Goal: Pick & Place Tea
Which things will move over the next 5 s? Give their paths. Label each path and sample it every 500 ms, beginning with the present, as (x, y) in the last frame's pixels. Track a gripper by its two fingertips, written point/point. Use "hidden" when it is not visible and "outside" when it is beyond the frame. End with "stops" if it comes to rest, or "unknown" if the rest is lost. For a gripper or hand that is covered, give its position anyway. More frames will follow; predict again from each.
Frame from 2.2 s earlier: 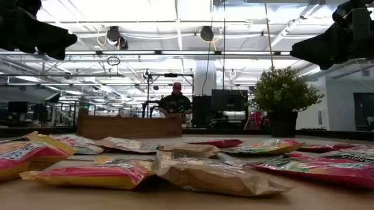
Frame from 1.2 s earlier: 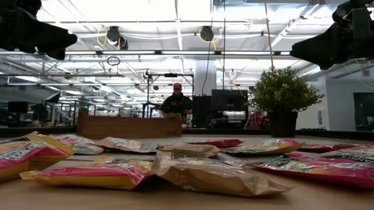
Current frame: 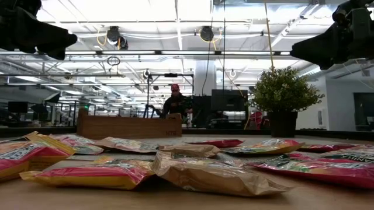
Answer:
robot's right gripper: (291, 50)/(289, 54) (291, 50)/(289, 54) (291, 50)/(289, 54) (291, 50)/(289, 54) (291, 50)/(289, 54) (291, 47)/(289, 52) (289, 45)/(285, 50) (244, 98)/(235, 91) (233, 145)/(218, 132) (229, 149)/(217, 138) (231, 149)/(225, 145)

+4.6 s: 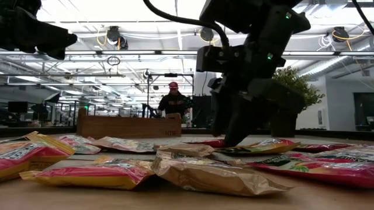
red tea packet: (214, 143) (217, 143) (220, 142) (183, 99) (157, 72) (145, 65) (128, 52) (128, 52) (128, 51) (128, 51) (132, 55)
robot's left gripper: (78, 37)/(70, 32) (78, 37)/(70, 32) (78, 37)/(70, 32) (78, 37)/(70, 32) (78, 37)/(70, 32) (79, 36)/(70, 31) (84, 26)/(78, 17) (108, 39)/(106, 26) (130, 50)/(134, 34) (129, 54)/(132, 41) (131, 51)/(131, 51)
robot's right gripper: (230, 150)/(219, 141) (231, 149)/(226, 146) (228, 142)/(227, 142) (176, 75)/(176, 75) (162, 78)/(162, 78) (143, 70)/(143, 70) (135, 60)/(135, 60) (136, 61)/(136, 61) (136, 60)/(136, 59) stops

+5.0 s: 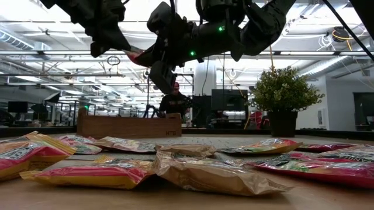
red tea packet: (132, 55) (127, 63) (117, 80) (107, 97) (101, 105) (100, 105) (99, 107) (99, 110) (99, 112) (99, 114) (98, 116)
robot's left gripper: (131, 51)/(131, 51) (122, 60)/(122, 60) (104, 89)/(104, 89) (103, 96)/(103, 96) (99, 99)/(99, 99) (100, 98)/(100, 98) (97, 100)/(97, 100) (99, 99)/(99, 99) (99, 105)/(99, 105) (99, 105)/(99, 105) (101, 99)/(102, 102)
robot's right gripper: (138, 59)/(138, 59) (137, 71)/(144, 64) (153, 59)/(165, 51) (174, 54)/(185, 48) (178, 55)/(188, 49) stops

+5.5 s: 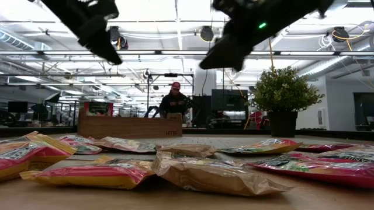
red tea packet: (326, 148) (326, 148) (326, 148) (315, 142) (287, 127) (258, 112) (231, 95) (204, 77) (178, 59) (168, 51) (157, 54)
robot's left gripper: (123, 62)/(125, 61) (135, 41)/(137, 33) (135, 41)/(137, 33) (135, 41)/(137, 32) (135, 41)/(137, 32) (135, 41)/(137, 32) (135, 42)/(138, 31) (154, 49)/(159, 36) (162, 49)/(167, 35) (164, 45)/(166, 39) (161, 38)/(161, 38)
robot's right gripper: (202, 67)/(208, 58) (319, 88)/(292, 95) (346, 132)/(310, 123) (356, 155)/(315, 141) (329, 148)/(325, 146) (287, 127)/(287, 127) (208, 74)/(208, 74) (179, 65)/(179, 65) (174, 58)/(174, 58) stops

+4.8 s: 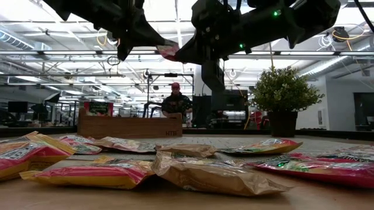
red tea packet: (169, 51) (139, 59) (115, 79) (103, 95) (98, 105) (98, 106) (98, 106) (102, 112) (100, 116) stops
robot's left gripper: (165, 43)/(165, 42) (135, 52)/(135, 52) (113, 66)/(113, 66) (102, 87)/(102, 87) (97, 94)/(97, 94) (98, 96)/(98, 96) (98, 96)/(98, 96) (97, 96)/(98, 97) (96, 95)/(100, 97) (116, 72)/(120, 71) (120, 89)/(124, 86)
robot's right gripper: (174, 57)/(174, 57) (179, 66)/(180, 64) (180, 68)/(181, 65) (180, 68)/(181, 65) (180, 68)/(181, 65) (180, 68)/(181, 65) (180, 68)/(181, 65) (180, 67)/(181, 65) (180, 67)/(181, 65) (168, 71)/(169, 69) (168, 82)/(169, 81)

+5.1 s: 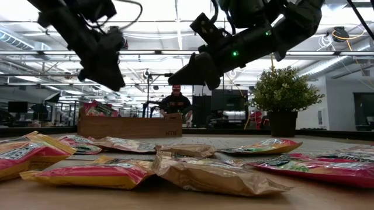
robot's left gripper: (121, 92)/(126, 88) (112, 112)/(116, 109) (97, 117)/(98, 117) (102, 114)/(102, 114) (114, 107)/(114, 107) (108, 112)/(109, 112) (102, 131)/(102, 131) (98, 130)/(98, 130) (109, 108)/(109, 108) (128, 81)/(128, 81) (125, 39)/(125, 38)
robot's right gripper: (168, 82)/(169, 81) (172, 90)/(172, 89) (172, 90)/(172, 89) (172, 90)/(172, 89) (172, 91)/(172, 90) (172, 91)/(172, 90) (172, 91)/(172, 90) (172, 91)/(172, 90) (172, 91)/(172, 90) (172, 89)/(173, 88) (261, 51)/(256, 52)

